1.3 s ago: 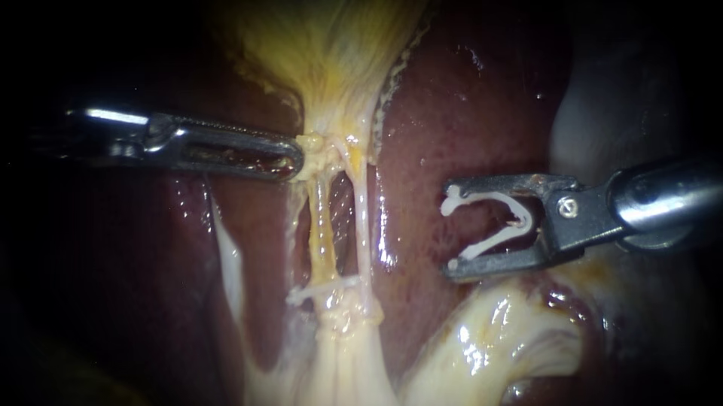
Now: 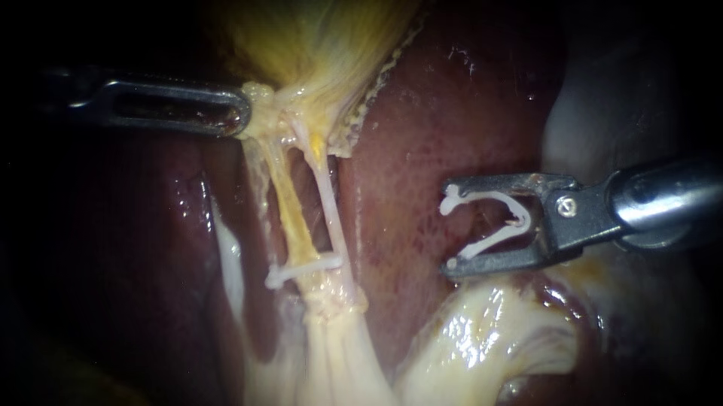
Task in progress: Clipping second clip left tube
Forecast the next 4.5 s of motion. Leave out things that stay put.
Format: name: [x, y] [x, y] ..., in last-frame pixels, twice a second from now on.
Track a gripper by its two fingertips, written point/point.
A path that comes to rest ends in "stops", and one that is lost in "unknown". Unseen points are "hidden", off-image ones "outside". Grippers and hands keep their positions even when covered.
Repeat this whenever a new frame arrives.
white open clip: [487, 223] [452, 228] [396, 246] [373, 249] [365, 245] [360, 240] [356, 235] [333, 237] [300, 266] [286, 275]
white closed clip: [304, 270] [305, 270] [306, 271] [308, 271] [309, 272] [310, 273] [311, 274] [310, 275] [308, 290] hidden
left gripper: [250, 115]/[251, 107] [253, 117]/[254, 109] [255, 118]/[256, 111] [257, 119]/[258, 111] [259, 121]/[260, 113] [260, 122]/[261, 114] stops
right gripper: [444, 186]/[442, 271] [411, 194]/[402, 276] [358, 214]/[348, 292] [336, 220]/[325, 296] [329, 218]/[319, 291] [326, 215]/[316, 284] [322, 212]/[314, 276] [302, 219]/[293, 275] [267, 247]/[262, 306] [252, 257]/[239, 318]

